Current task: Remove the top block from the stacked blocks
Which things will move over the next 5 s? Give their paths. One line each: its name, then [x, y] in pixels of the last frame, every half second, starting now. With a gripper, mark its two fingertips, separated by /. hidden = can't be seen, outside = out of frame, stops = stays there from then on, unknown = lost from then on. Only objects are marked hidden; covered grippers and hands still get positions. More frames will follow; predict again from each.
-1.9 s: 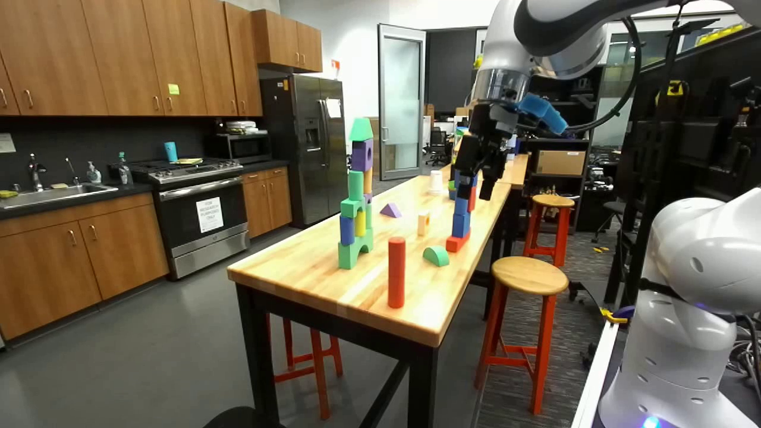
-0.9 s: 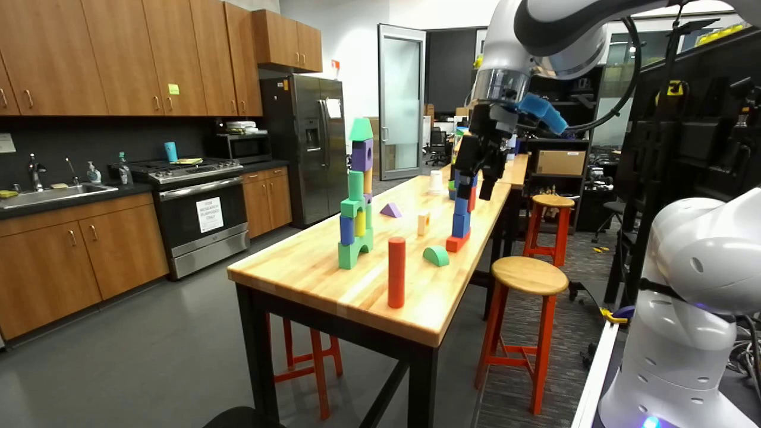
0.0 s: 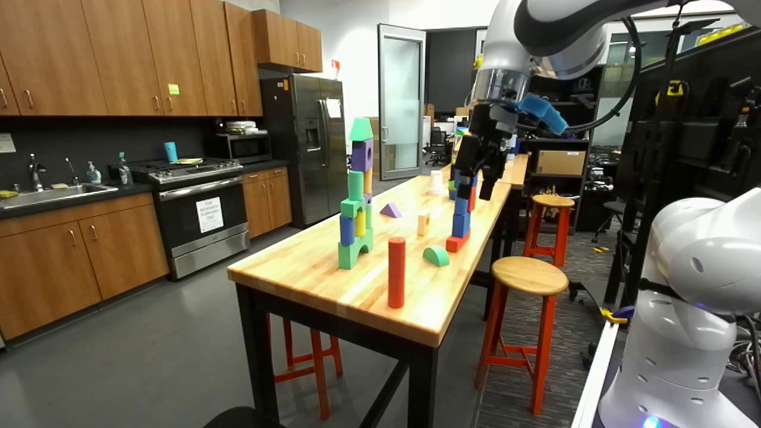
gripper: [482, 201]/[462, 200] [482, 201]/[462, 200] [482, 201]/[462, 200] [482, 201]/[462, 200] [482, 201]/[462, 200] [482, 201]/[462, 200] [482, 201]/[462, 200] [481, 201]/[461, 200] [484, 184]/[457, 178] [501, 143]/[468, 129] [499, 142]/[465, 127]

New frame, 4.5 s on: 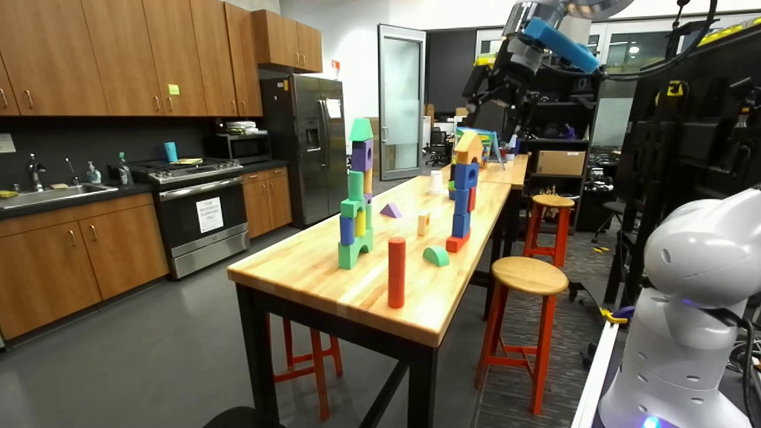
gripper: [501, 144]/[468, 130] [499, 143]/[465, 128] [497, 129]/[462, 109] [519, 98]/[480, 83] [532, 87]/[488, 80] [532, 87]/[488, 80] [523, 90]/[483, 83] [520, 88]/[481, 86] [508, 91]/[470, 89] [494, 100]/[459, 94] [489, 116]/[455, 110]

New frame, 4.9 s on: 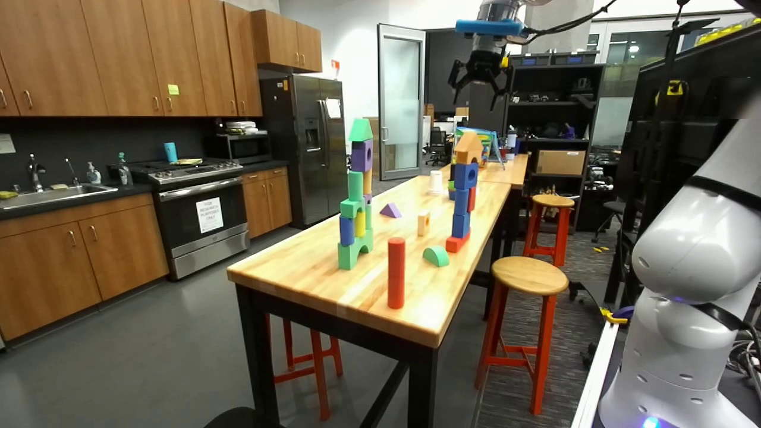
gripper: [489, 113]/[456, 107] [488, 118]/[455, 112] [488, 121]/[457, 115] [488, 123]/[456, 117] [482, 124]/[452, 120] [476, 127]/[451, 124] [478, 131]/[453, 130] [477, 134]/[452, 133] [483, 137]/[457, 137] stops

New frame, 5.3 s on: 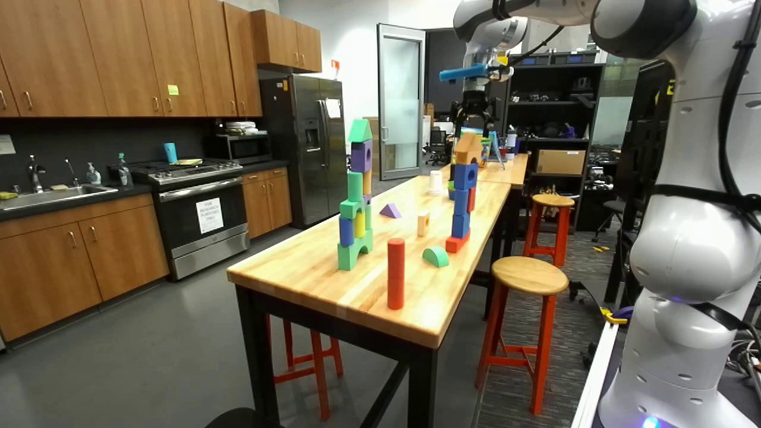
orange triangular block: [468, 141] [468, 141] [468, 139] [468, 137] [461, 108] [454, 86] [447, 97] [442, 107] [433, 122] [429, 132] [429, 134]
gripper: [484, 138]/[458, 138] [480, 142]/[461, 142] [476, 143]/[464, 143] [474, 139]/[462, 139] [475, 97]/[462, 96] [459, 85]/[446, 83] [456, 97]/[442, 96] [449, 106]/[436, 104] [440, 121]/[428, 120] [436, 132]/[423, 131] [436, 134]/[423, 133]

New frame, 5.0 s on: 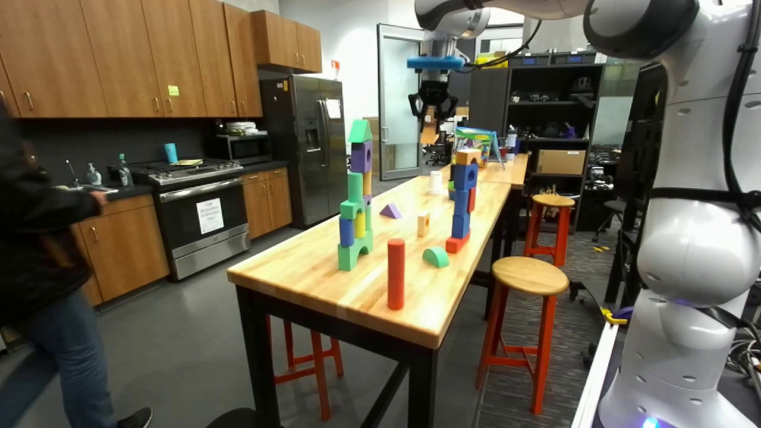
orange triangular block: [429, 134] [431, 138] [440, 147] [440, 150] [439, 152] [437, 156] [434, 161] [433, 167] [433, 169] [429, 183] [425, 195]
gripper: [436, 134]/[423, 133] [438, 136]/[424, 136] [445, 145]/[432, 146] [445, 147]/[432, 148] [444, 149]/[432, 150] [442, 153]/[429, 155] [438, 159]/[426, 161] [439, 164]/[427, 166] [439, 165]/[427, 167] [435, 181]/[424, 184] [432, 191]/[422, 195]

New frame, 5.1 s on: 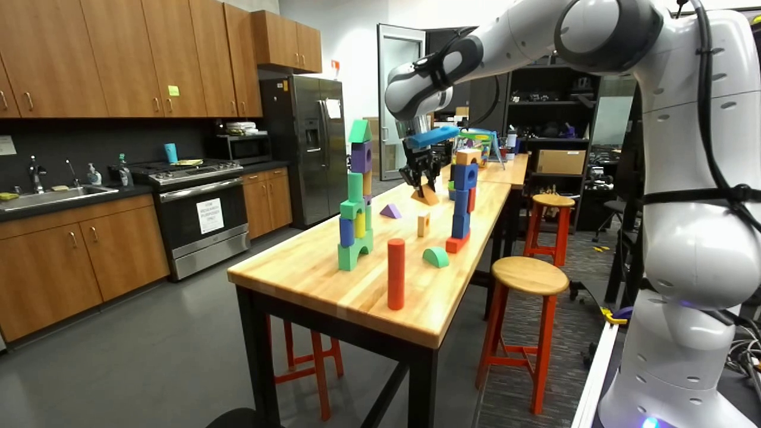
orange triangular block: [424, 196] [422, 204] [421, 208] [421, 223] [421, 238] stops
gripper: [432, 192]/[422, 196] [429, 200]/[420, 204] [428, 205]/[418, 209] [429, 205]/[418, 209] [433, 203]/[414, 209] [434, 198]/[412, 206] [441, 174]/[418, 182] [444, 158]/[421, 166] [444, 155]/[424, 165] [461, 161]/[445, 172] [470, 178]/[455, 190]

